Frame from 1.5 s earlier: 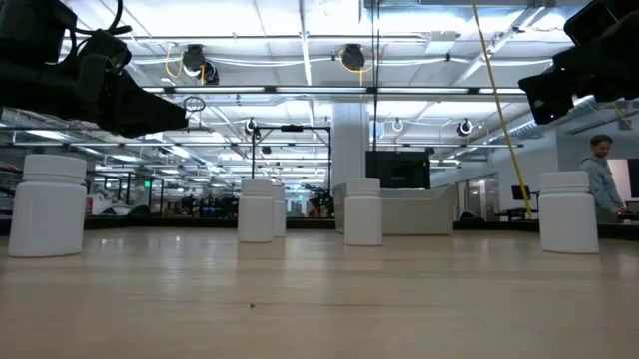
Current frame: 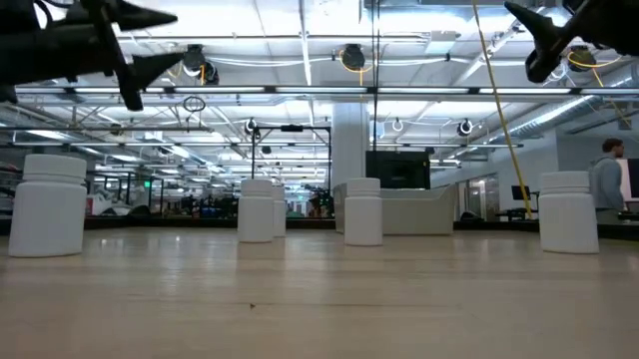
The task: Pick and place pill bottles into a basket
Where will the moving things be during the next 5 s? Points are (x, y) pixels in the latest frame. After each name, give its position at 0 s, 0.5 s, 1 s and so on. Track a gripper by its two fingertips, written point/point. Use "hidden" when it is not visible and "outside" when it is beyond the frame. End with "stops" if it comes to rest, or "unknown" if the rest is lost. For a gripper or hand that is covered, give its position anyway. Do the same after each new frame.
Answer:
white pill bottle: (568, 212) (568, 212) (568, 212) (568, 212) (568, 212) (568, 212) (568, 212) (567, 212) (567, 212) (543, 199) (470, 137)
robot's left gripper: (185, 47)/(176, 11) outside outside outside outside stops
robot's right gripper: outside outside outside/(483, 14) (522, 71)/(518, 96) (536, 113)/(536, 132) (549, 151)/(549, 159) (574, 183)/(572, 188) (571, 187)/(569, 191) (562, 184)/(561, 189) (555, 183)/(554, 186) (462, 115)/(467, 120)

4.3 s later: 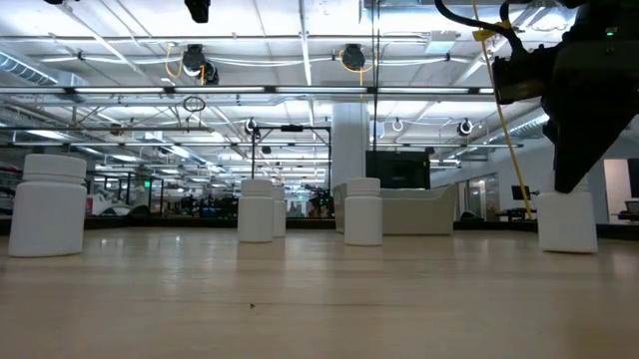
white pill bottle: (566, 211) (507, 181) (414, 71) (388, 80) (374, 109) (389, 160) (399, 198) (401, 210) stops
robot's right gripper: (563, 184)/(562, 188) (508, 155)/(510, 160) (415, 53)/(423, 58) (383, 48)/(393, 52) (371, 102)/(380, 105) (389, 160)/(399, 162) (392, 185)/(403, 186) (397, 197)/(408, 198) (396, 194)/(408, 195) (391, 170)/(404, 173) (370, 87)/(381, 99)

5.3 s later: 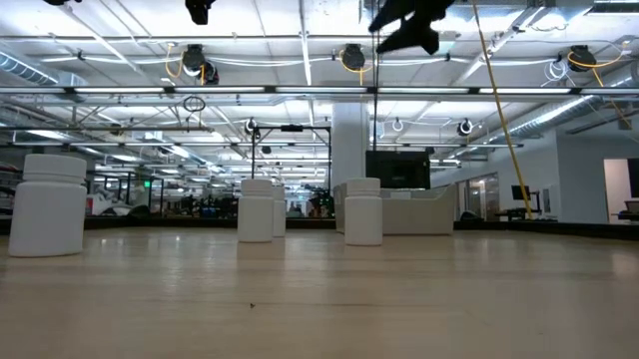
robot's right gripper: (369, 32)/(376, 51) outside outside outside (367, 11)/(369, 33) (352, 97)/(359, 111) (348, 137)/(358, 147) (350, 169)/(361, 175) (359, 179)/(369, 184) (361, 179)/(369, 186) (358, 189)/(364, 193)

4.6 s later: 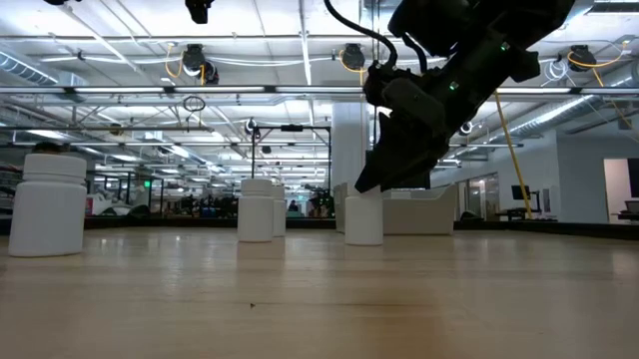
white pill bottle: (363, 211) (356, 211) (374, 141) (392, 71) (402, 68) (406, 112) (412, 166) (415, 199) (414, 210) (416, 211) (417, 199)
robot's right gripper: (362, 184)/(369, 190) (358, 189)/(364, 193) (353, 148)/(359, 153) (380, 41)/(388, 48) (399, 31)/(409, 33) (403, 93)/(412, 96) (404, 151)/(413, 153) (408, 186)/(417, 186) (410, 198)/(420, 198) (408, 200)/(420, 200) (408, 183)/(420, 184)

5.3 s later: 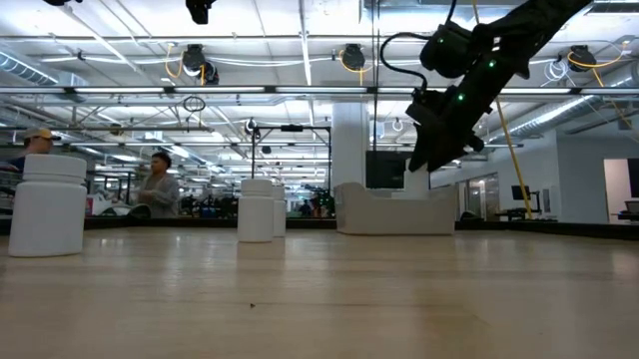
white pill bottle: (416, 181) (418, 199) (420, 209) stops
white pill bottle: (272, 211) (272, 211) (272, 211) (272, 211) (272, 211) (272, 211) (272, 211) (272, 211) (272, 211) (270, 211) (254, 211)
robot's left gripper: outside outside outside outside outside (257, 33)/(263, 4) (272, 77)/(288, 58) (274, 150)/(293, 139) (272, 162)/(292, 154) (267, 179)/(287, 174) (264, 199)/(284, 197)
robot's right gripper: (412, 164)/(423, 167) (412, 178)/(424, 180) (414, 194)/(424, 195) (411, 193)/(423, 194) (410, 137)/(421, 143) outside/(414, 19) outside outside outside outside outside

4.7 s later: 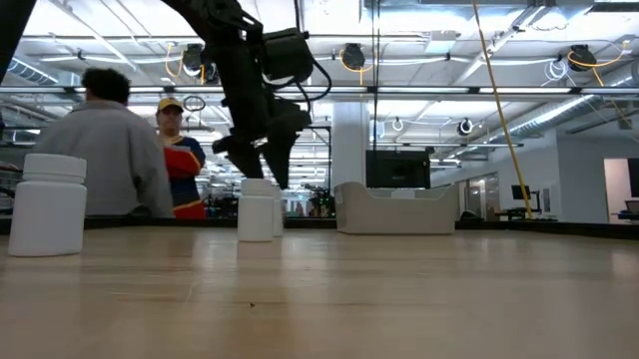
white pill bottle: (269, 211) (245, 211) (245, 211) (244, 211) (244, 211) (243, 211) (243, 211) (243, 211) (262, 214) (294, 217) (326, 221)
robot's left gripper: (265, 191)/(285, 188) (267, 190)/(286, 188) (223, 181)/(243, 182) (229, 180)/(255, 178) (237, 180)/(263, 178) (227, 198)/(253, 198) (232, 200)/(257, 199) (236, 200)/(251, 199) (239, 199)/(252, 198) (268, 177)/(281, 173) (314, 109)/(320, 105)

